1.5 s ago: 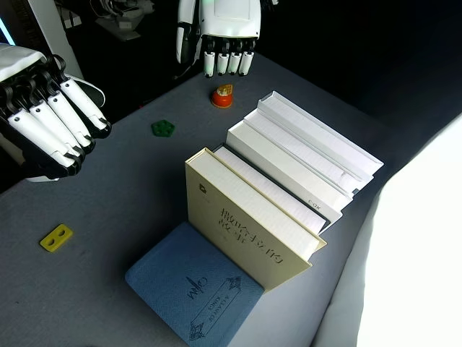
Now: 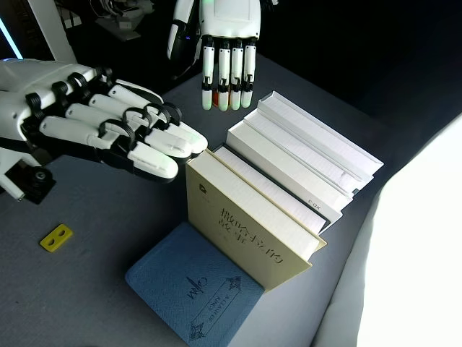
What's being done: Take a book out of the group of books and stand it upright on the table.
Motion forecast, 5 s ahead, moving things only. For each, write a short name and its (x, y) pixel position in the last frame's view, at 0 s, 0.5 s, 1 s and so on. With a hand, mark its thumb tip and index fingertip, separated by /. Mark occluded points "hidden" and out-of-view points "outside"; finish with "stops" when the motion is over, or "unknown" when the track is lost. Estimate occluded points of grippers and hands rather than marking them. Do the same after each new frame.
black hardcover book: (258, 207) (258, 207) (258, 207) (258, 207) (257, 206) (243, 196) (232, 191) (223, 187) (213, 183) (207, 183) (203, 184)
left robot hand: (157, 107)/(193, 137) (178, 97)/(221, 129) (185, 103)/(228, 134) (185, 99)/(231, 123) (182, 105)/(227, 131) (163, 100)/(209, 117) (147, 108)/(193, 123) (133, 119)/(178, 135) (118, 129)/(163, 146) (103, 145)/(144, 159) (87, 161)/(124, 172)
right robot hand: (171, 59)/(206, 108) (171, 59)/(206, 108) (173, 59)/(209, 108) (171, 58)/(208, 108) (172, 59)/(209, 109) (171, 59)/(208, 109) (172, 59)/(208, 109) (172, 59)/(208, 109) (173, 60)/(209, 109) (174, 60)/(209, 105) (175, 60)/(210, 99)

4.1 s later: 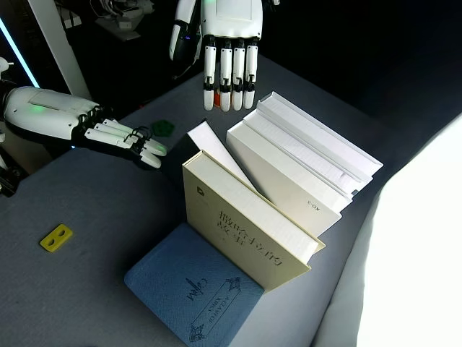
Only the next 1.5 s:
black hardcover book: (211, 182) (206, 183) (202, 185) (197, 186)
left robot hand: (115, 132)/(160, 148) (100, 148)/(140, 161) (84, 164)/(120, 175) (69, 181)/(100, 188)
right robot hand: (173, 60)/(209, 109) (174, 60)/(209, 104) (175, 60)/(210, 98) (176, 61)/(211, 93)

